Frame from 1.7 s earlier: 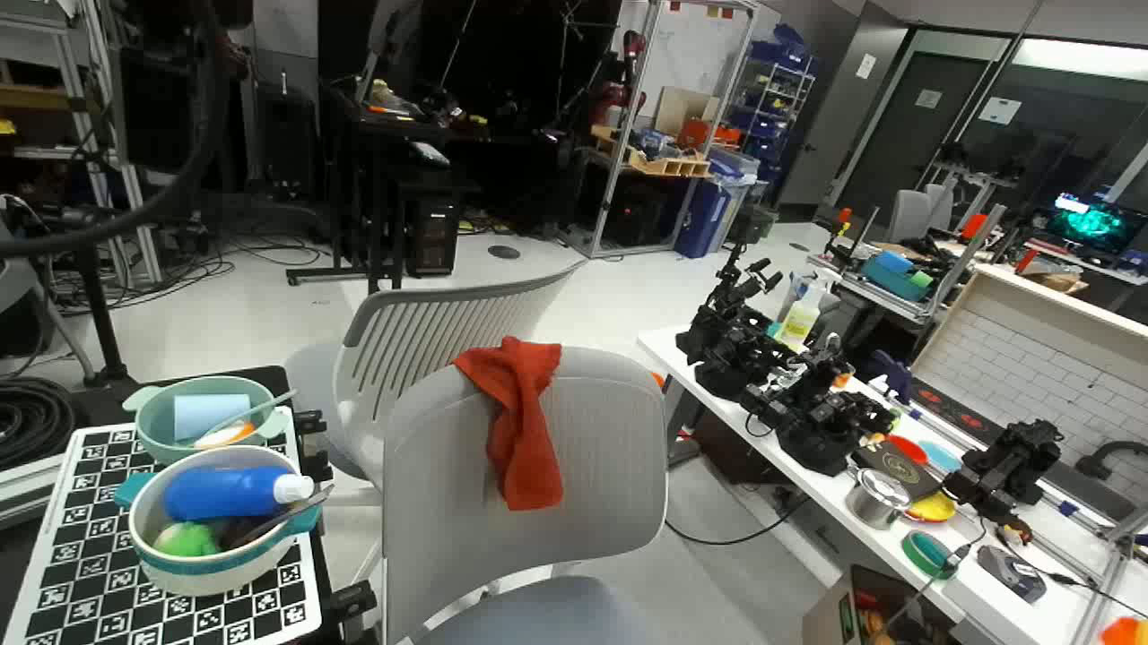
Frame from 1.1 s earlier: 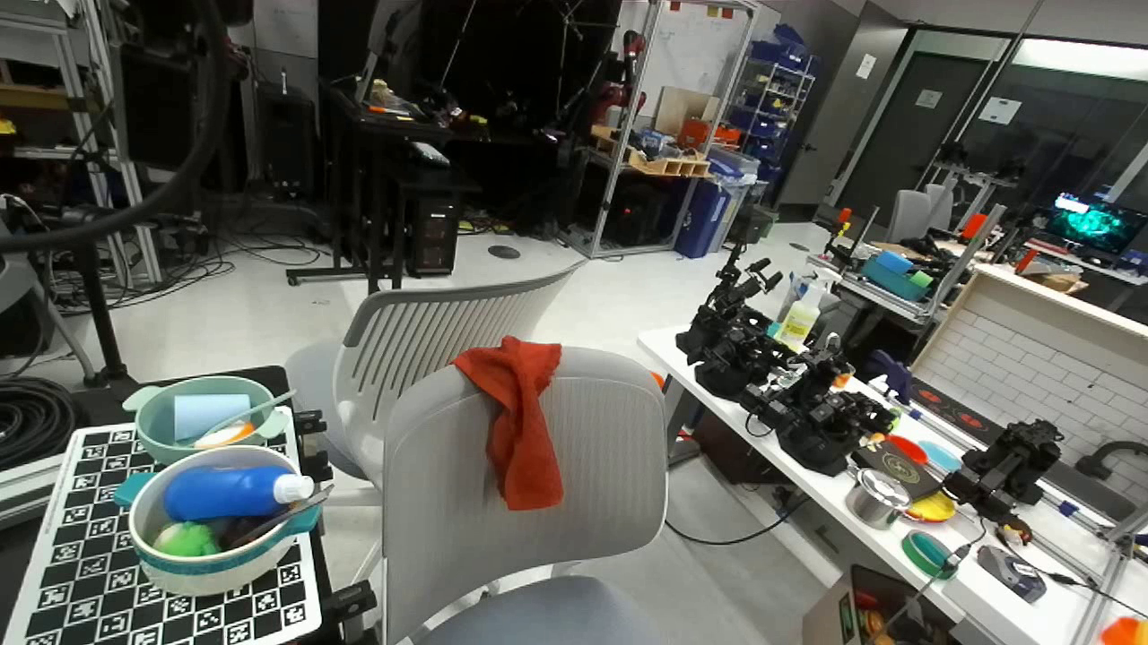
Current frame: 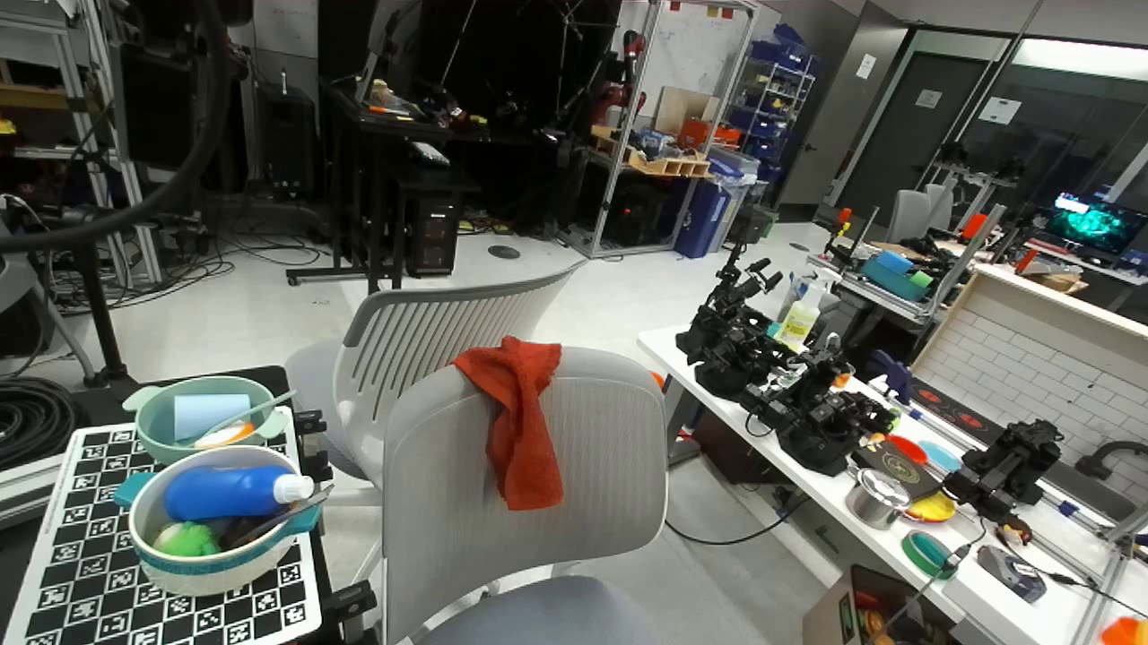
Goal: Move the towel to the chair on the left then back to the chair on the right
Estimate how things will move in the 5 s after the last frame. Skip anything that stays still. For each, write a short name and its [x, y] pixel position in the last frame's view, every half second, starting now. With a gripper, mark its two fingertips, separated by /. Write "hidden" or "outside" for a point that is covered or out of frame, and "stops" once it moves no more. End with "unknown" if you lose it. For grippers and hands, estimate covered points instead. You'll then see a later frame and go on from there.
red towel: [515, 412] [515, 412] [515, 412] [515, 412] [515, 412] [515, 413] [518, 412] [523, 406] [528, 399] [547, 349] [573, 260]
gripper: [172, 210]/[188, 151] [197, 218]/[210, 160] [420, 230]/[403, 182] [510, 280]/[510, 239] [525, 328]/[541, 292] [533, 369]/[554, 336] [501, 372]/[524, 345] [507, 369]/[520, 353] [521, 366]/[523, 363] [556, 308]/[558, 305] [592, 188]/[593, 185]

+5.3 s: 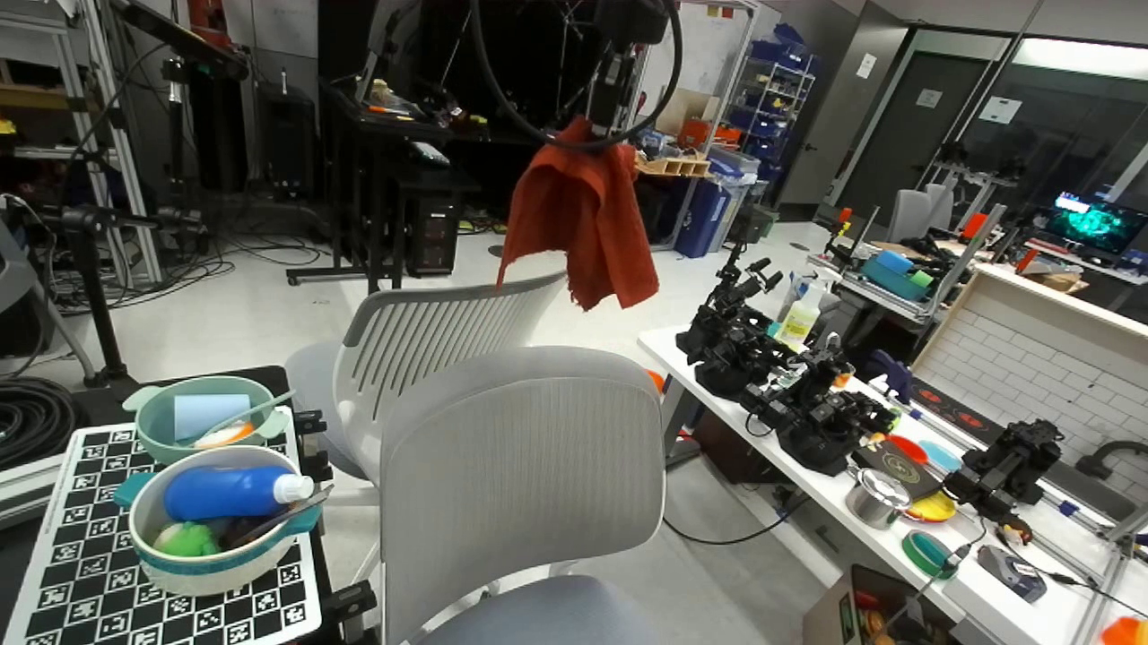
red towel: [581, 213] [565, 231] [549, 249] [533, 248] [517, 246] [513, 252] [517, 264] [515, 275] [509, 286] [511, 294] [513, 297]
gripper: [595, 155]/[596, 152] [578, 171]/[579, 168] [569, 198]/[570, 196] [555, 201]/[556, 198] [531, 198]/[531, 196] [522, 196]/[522, 194] [530, 210]/[530, 208] [529, 231]/[530, 229] [519, 235]/[520, 232] [521, 236]/[525, 227] [529, 232]/[535, 219]

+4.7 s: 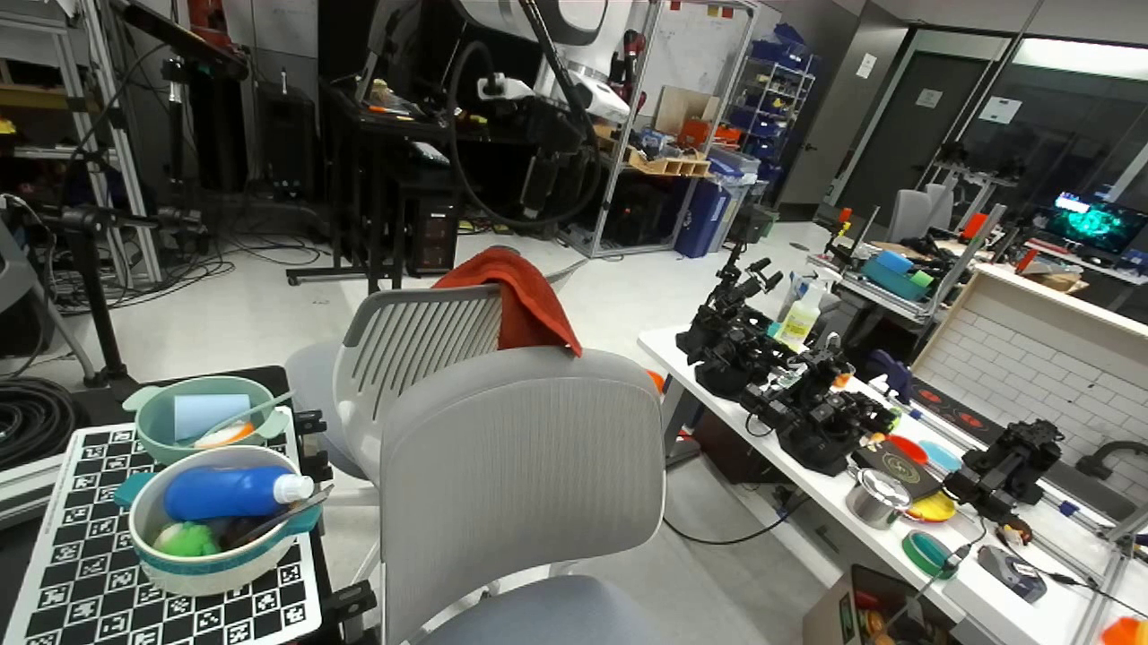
red towel: [513, 297] [513, 297] [513, 297] [513, 297] [515, 299] [524, 297] [535, 294] [573, 259] [640, 233] [668, 229] [642, 253]
gripper: [526, 233]/[531, 220] [530, 231]/[535, 217] [528, 229]/[533, 216] [510, 257]/[516, 242] [503, 285]/[509, 272] [511, 287]/[513, 280] [525, 284]/[526, 282] [582, 245]/[582, 242] [666, 195]/[667, 192] [684, 195]/[685, 191] [659, 224]/[660, 221]

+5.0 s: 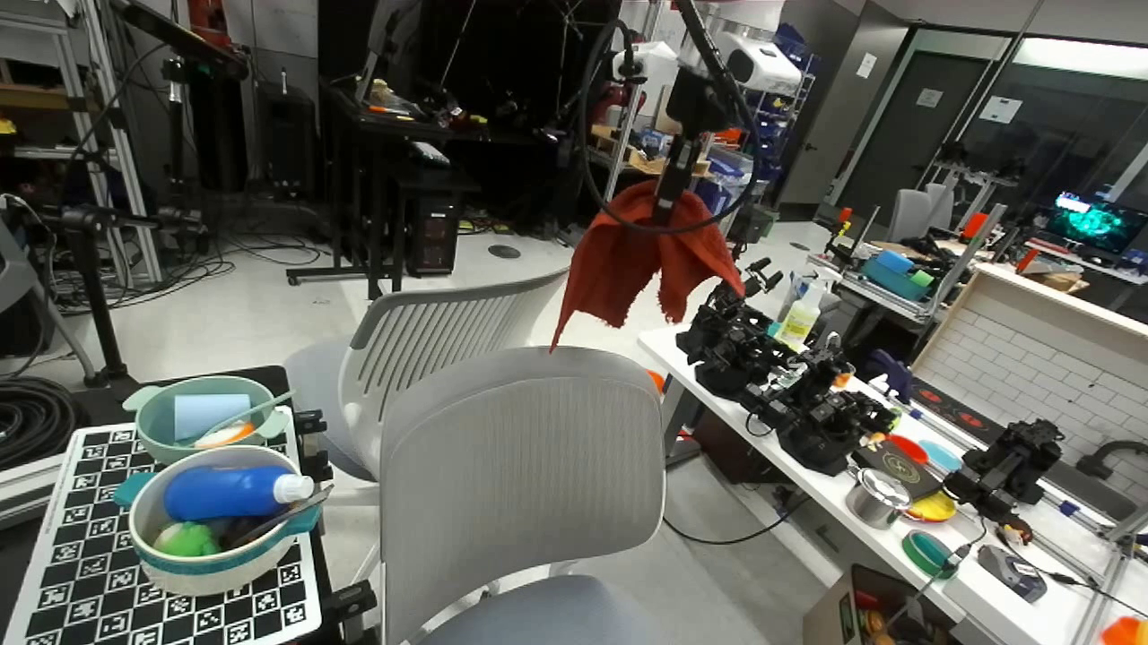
red towel: [642, 253] [622, 249] [620, 279] [606, 310] [569, 338] [547, 355] [568, 359] [551, 345] [538, 321] [551, 338] [541, 376]
gripper: [659, 224]/[660, 221] [635, 220]/[636, 217] [651, 237]/[652, 234] [617, 277]/[619, 273] [552, 314]/[555, 310] [520, 332]/[524, 328] [557, 344]/[560, 339] [540, 318]/[543, 314] [539, 290]/[542, 286] [547, 310]/[550, 306] [526, 345]/[537, 331]

